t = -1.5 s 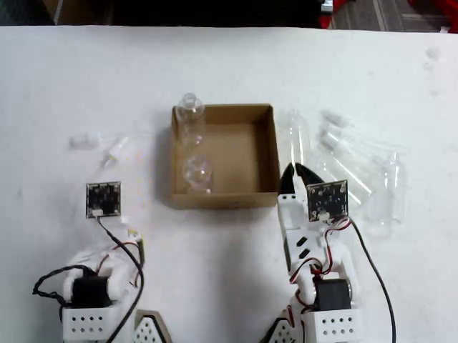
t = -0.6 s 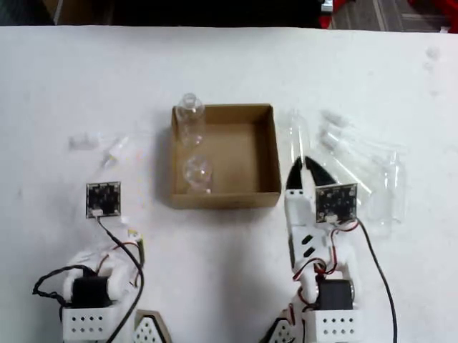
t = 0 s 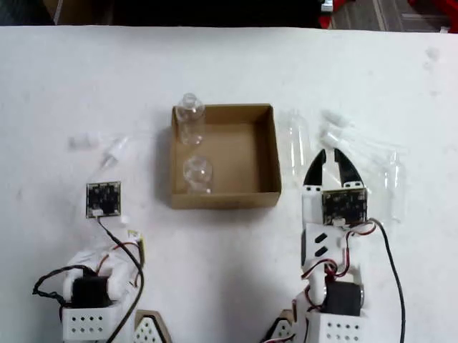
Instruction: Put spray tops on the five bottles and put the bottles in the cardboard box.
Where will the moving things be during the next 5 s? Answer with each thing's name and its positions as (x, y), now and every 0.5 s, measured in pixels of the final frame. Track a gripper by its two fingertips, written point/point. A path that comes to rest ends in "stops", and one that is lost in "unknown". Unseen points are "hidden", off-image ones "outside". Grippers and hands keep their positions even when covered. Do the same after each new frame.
clear plastic bottle: (296, 145) (296, 145) (296, 145) (296, 145) (296, 145) (296, 145) (296, 145) (296, 145) (296, 145) (302, 124) (310, 98)
left gripper: (104, 213)/(112, 213) (114, 213)/(121, 214) (124, 214)/(131, 215) (130, 214)/(137, 216) stops
right gripper: (323, 149)/(336, 149) (316, 131)/(329, 130) (308, 113)/(323, 112) (301, 105)/(317, 103) (296, 111)/(312, 108) (291, 117)/(308, 114) (289, 121)/(304, 117) (290, 120)/(303, 117) (290, 120)/(302, 117) (299, 99)/(310, 97) (309, 73)/(321, 73)

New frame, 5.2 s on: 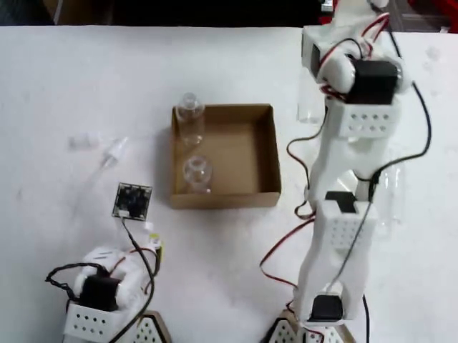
clear plastic bottle: (313, 87) (308, 119) (291, 137) (266, 137) (246, 119) (235, 127) (229, 138) (225, 143) (223, 142) stops
right gripper: (313, 63)/(326, 63) (313, 80)/(326, 82) (296, 90)/(310, 91) (268, 89)/(283, 89) (243, 85)/(257, 82) (224, 104)/(239, 98) (219, 117)/(233, 112) (213, 124)/(227, 118) (210, 123)/(224, 117) (207, 121)/(220, 116) (205, 121)/(218, 115)

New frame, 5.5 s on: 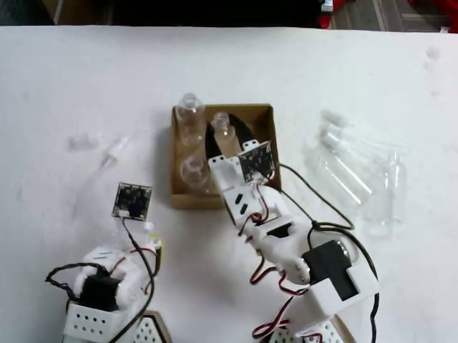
right gripper: (209, 122)/(230, 114) (212, 125)/(233, 114) (211, 131)/(227, 124) (209, 137)/(221, 133) (208, 144)/(215, 142) (211, 150)/(218, 148) (214, 156)/(221, 154) (215, 160)/(221, 158) (212, 162)/(218, 159) (209, 163)/(215, 161) (209, 163)/(214, 161)

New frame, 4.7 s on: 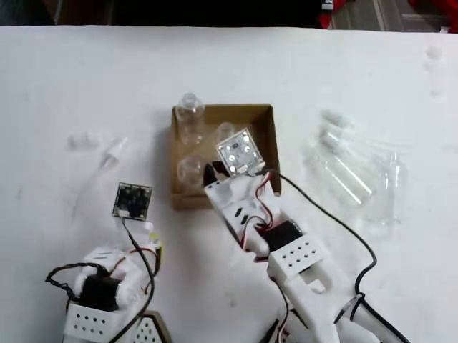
right gripper: (208, 164)/(213, 161) (209, 163)/(215, 161) (211, 163)/(217, 161) (213, 162)/(219, 160) (211, 164)/(218, 162) (208, 169)/(214, 166) (211, 168)/(217, 165) (208, 169)/(214, 166) (211, 168)/(218, 165) (230, 154)/(237, 151) (280, 138)/(287, 136)

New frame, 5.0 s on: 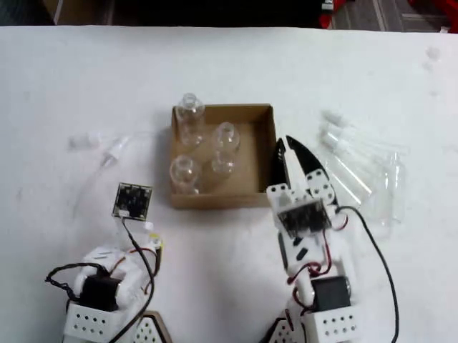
right gripper: (280, 138)/(287, 136) (325, 126)/(333, 126) (342, 118)/(350, 117) (317, 115)/(326, 113) (317, 134)/(327, 131) (319, 141)/(328, 137) (319, 148)/(329, 143) (320, 146)/(330, 141) (319, 154)/(328, 147) (318, 155)/(328, 148) (316, 159)/(326, 152)

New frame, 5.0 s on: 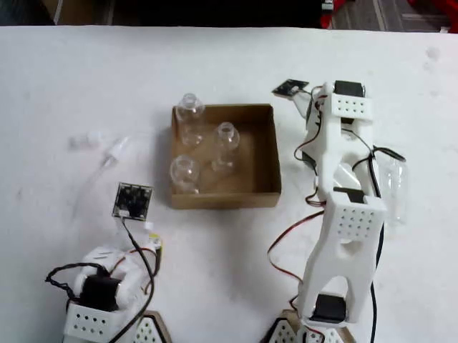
right gripper: (316, 159)/(326, 152) (316, 159)/(326, 152) (313, 169)/(324, 159) (313, 167)/(324, 158) (314, 164)/(325, 155) (316, 158)/(327, 149) (316, 157)/(328, 147) (314, 159)/(326, 150) (312, 162)/(324, 152) (314, 155)/(325, 146) (318, 134)/(328, 125)

